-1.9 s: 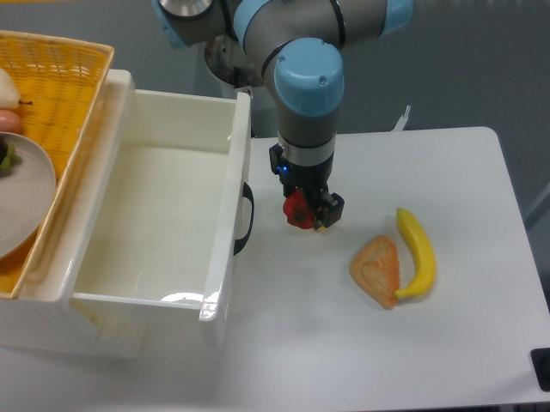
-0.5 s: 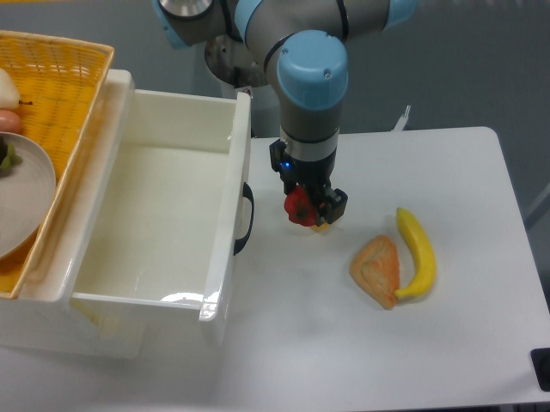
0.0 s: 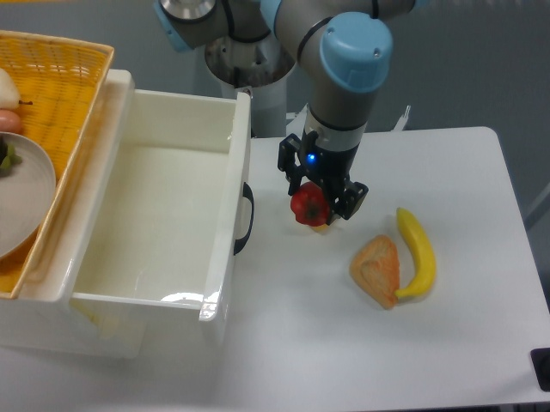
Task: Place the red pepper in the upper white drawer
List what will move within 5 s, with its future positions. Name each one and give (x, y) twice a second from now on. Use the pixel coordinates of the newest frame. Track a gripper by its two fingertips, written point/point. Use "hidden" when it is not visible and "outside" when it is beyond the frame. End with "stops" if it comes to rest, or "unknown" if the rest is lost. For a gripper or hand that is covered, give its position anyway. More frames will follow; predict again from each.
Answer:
red bell pepper: (311, 203) (297, 197) (270, 182) (229, 172) (205, 172) (187, 170) (174, 168) (162, 170) (160, 174) (157, 178) (154, 181)
gripper: (325, 217)/(298, 196) (308, 212)/(277, 194) (285, 195)/(250, 178) (243, 185)/(209, 166) (212, 187)/(180, 167) (201, 184)/(171, 164) (186, 182)/(157, 162) (175, 184)/(146, 163) (173, 188)/(144, 166) (170, 192)/(141, 170) (167, 195)/(139, 173)

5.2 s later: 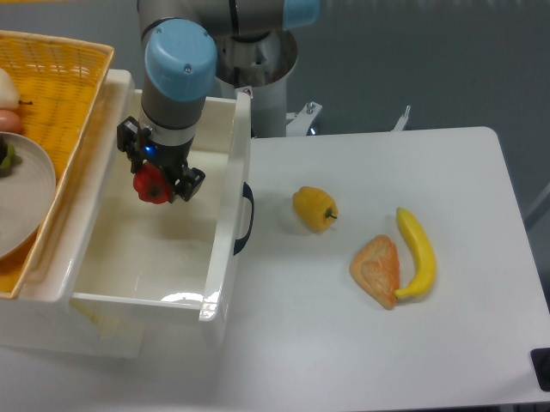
red bell pepper: (154, 182) (153, 183) (153, 184) (153, 185) (153, 185) (152, 185) (152, 185) (175, 176) (197, 168) (209, 167) (208, 170)
gripper: (167, 195)/(139, 173) (166, 196)/(138, 173) (166, 197)/(138, 175) (168, 199)/(137, 175) (168, 199)/(137, 174) (168, 200)/(135, 174) (169, 200)/(134, 172) (170, 200)/(133, 170) (172, 199)/(135, 169) (182, 195)/(148, 170) (182, 181)/(146, 155)

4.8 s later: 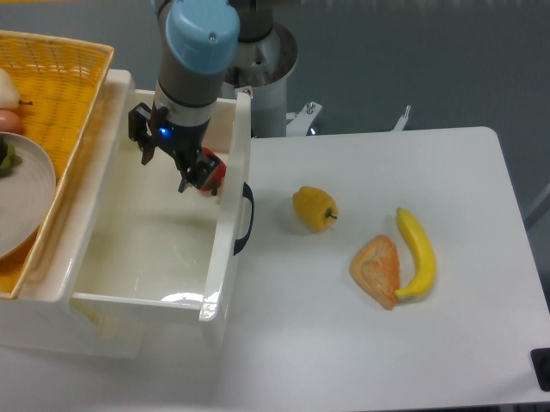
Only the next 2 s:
gripper: (180, 186)/(145, 160) (199, 174)/(162, 149) (249, 169)/(213, 143) (309, 163)/(275, 136) (328, 166)/(286, 135)

